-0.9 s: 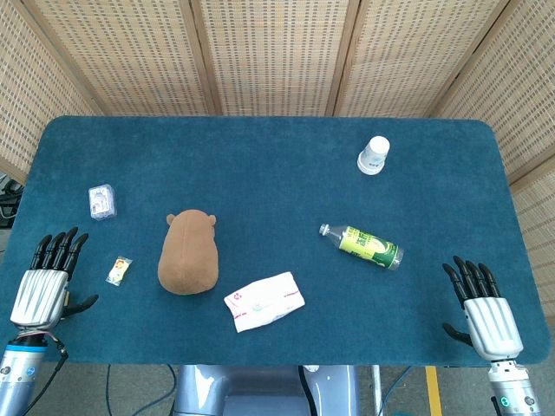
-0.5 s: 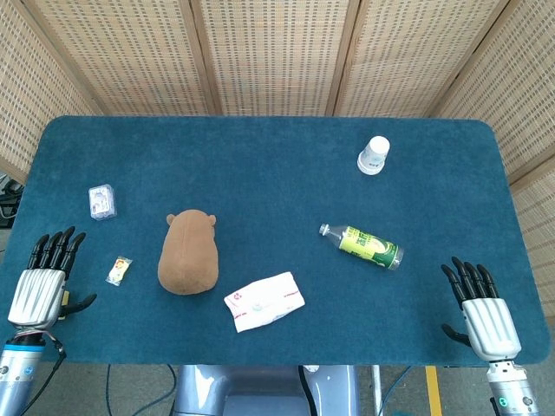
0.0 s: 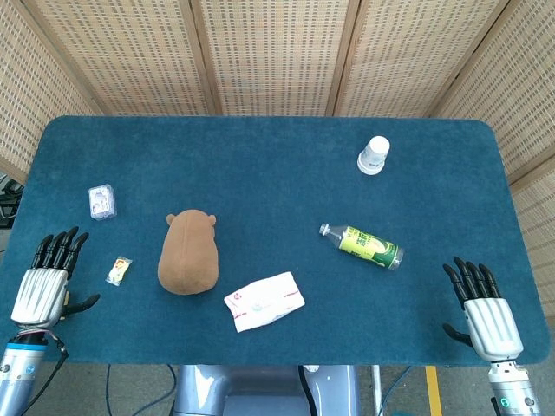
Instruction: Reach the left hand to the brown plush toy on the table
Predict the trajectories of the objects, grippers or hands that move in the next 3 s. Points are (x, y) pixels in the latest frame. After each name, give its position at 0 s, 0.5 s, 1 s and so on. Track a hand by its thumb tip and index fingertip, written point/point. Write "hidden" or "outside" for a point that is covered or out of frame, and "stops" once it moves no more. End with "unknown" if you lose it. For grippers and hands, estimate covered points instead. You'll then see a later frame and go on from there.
left robot hand: (99, 296)/(88, 233) (101, 286)/(88, 224) (120, 246)/(116, 212) (144, 224)/(144, 205) (163, 221)/(164, 207) (170, 222)/(172, 213) (172, 223)/(174, 215)

